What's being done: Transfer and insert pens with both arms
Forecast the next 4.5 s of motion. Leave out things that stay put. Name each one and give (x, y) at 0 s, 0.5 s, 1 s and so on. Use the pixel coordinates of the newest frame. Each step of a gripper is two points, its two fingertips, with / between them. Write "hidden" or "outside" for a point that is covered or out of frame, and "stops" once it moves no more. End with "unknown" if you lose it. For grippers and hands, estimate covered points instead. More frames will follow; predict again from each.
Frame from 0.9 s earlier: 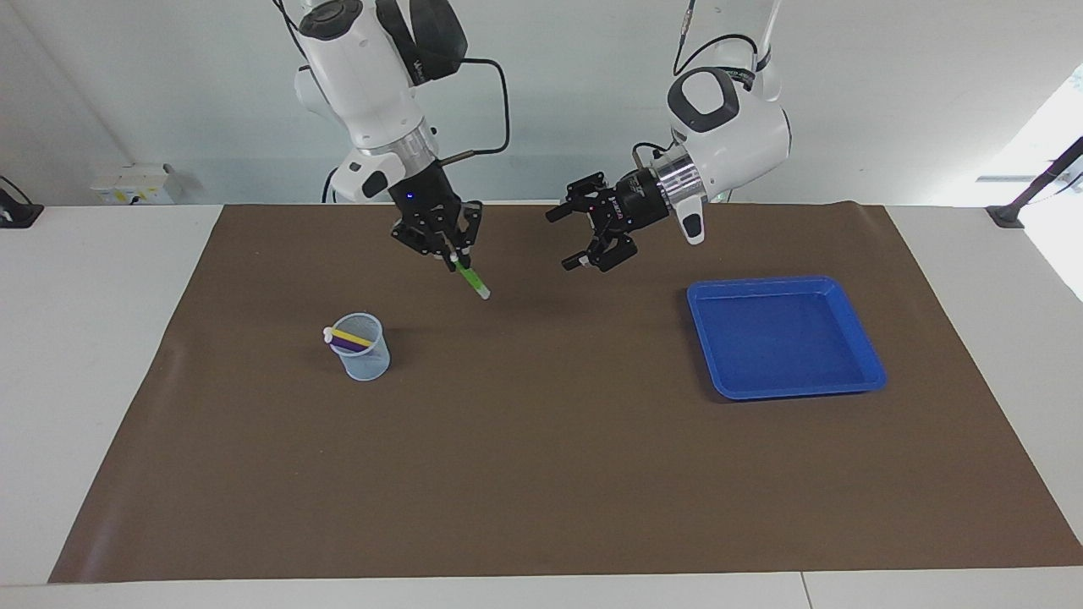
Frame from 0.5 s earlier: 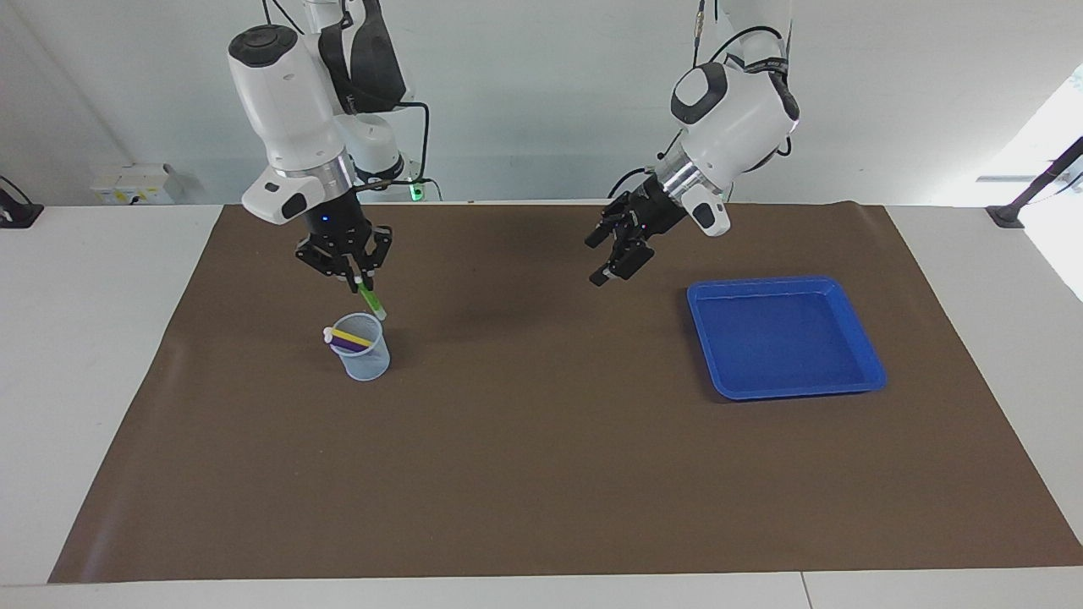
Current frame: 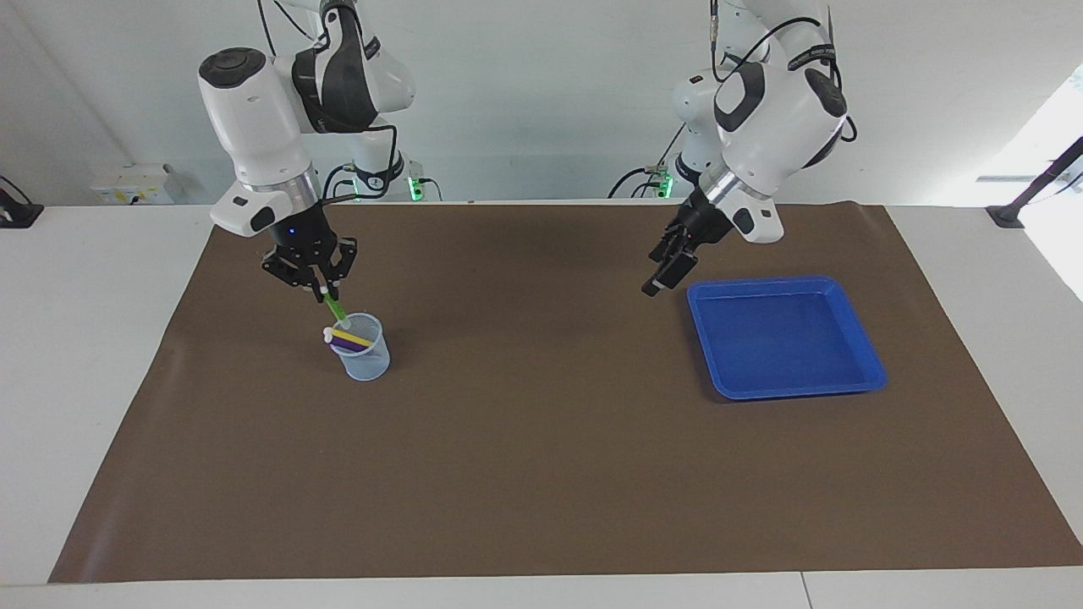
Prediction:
green pen: (335, 308) (341, 320) (347, 332) stops
robot's left gripper: (665, 289)/(676, 260) (725, 271)/(762, 247) (791, 215)/(845, 204) (781, 210)/(836, 206) (773, 226)/(829, 224) (777, 221)/(834, 219) stops
robot's right gripper: (327, 304)/(337, 302) (333, 320)/(343, 318) (334, 330)/(350, 327) (315, 336)/(366, 327) (294, 322)/(352, 313) (250, 284)/(314, 277) (239, 254)/(304, 252) (261, 233)/(324, 234) stops

